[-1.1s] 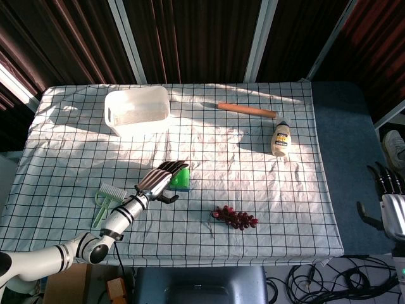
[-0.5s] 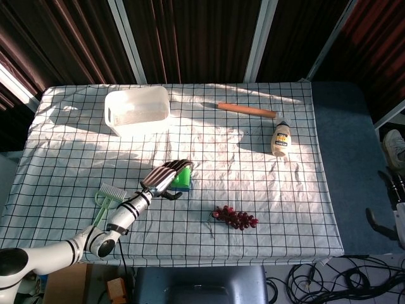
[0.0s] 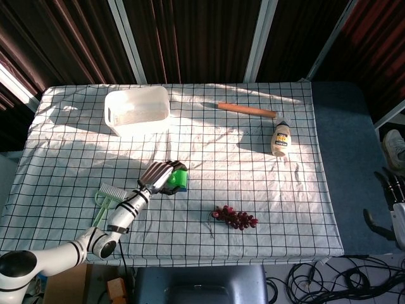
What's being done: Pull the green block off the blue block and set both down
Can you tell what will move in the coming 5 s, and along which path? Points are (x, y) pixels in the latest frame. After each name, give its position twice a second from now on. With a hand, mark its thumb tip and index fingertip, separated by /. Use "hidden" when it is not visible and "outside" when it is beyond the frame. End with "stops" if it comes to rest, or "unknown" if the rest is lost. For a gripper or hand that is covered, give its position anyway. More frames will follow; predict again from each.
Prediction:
green block: (177, 178) (167, 177) (161, 182) (161, 184) (162, 184) (163, 185) (162, 185) (148, 178) (127, 179) (129, 192) (137, 191)
blue block: (178, 183) (174, 181) (172, 185) (172, 187) (173, 186) (174, 187) (176, 188) (188, 185) (225, 172) (236, 177) (225, 175)
left robot hand: (179, 187)/(187, 169) (170, 187)/(175, 166) (165, 193)/(168, 170) (165, 196)/(168, 172) (166, 196)/(169, 172) (167, 197)/(170, 173) (166, 197)/(169, 174) (152, 190)/(155, 166) (131, 190)/(132, 168) (130, 203)/(129, 178) (130, 206)/(127, 172)
right robot hand: (365, 210)/(375, 172) (329, 204)/(333, 166) (267, 197)/(263, 158) (221, 197)/(214, 158) (190, 202)/(182, 165) (179, 201)/(174, 169) (179, 199)/(175, 173) (192, 196)/(186, 172) (228, 183)/(223, 162) (242, 188)/(238, 166) (246, 189)/(239, 158)

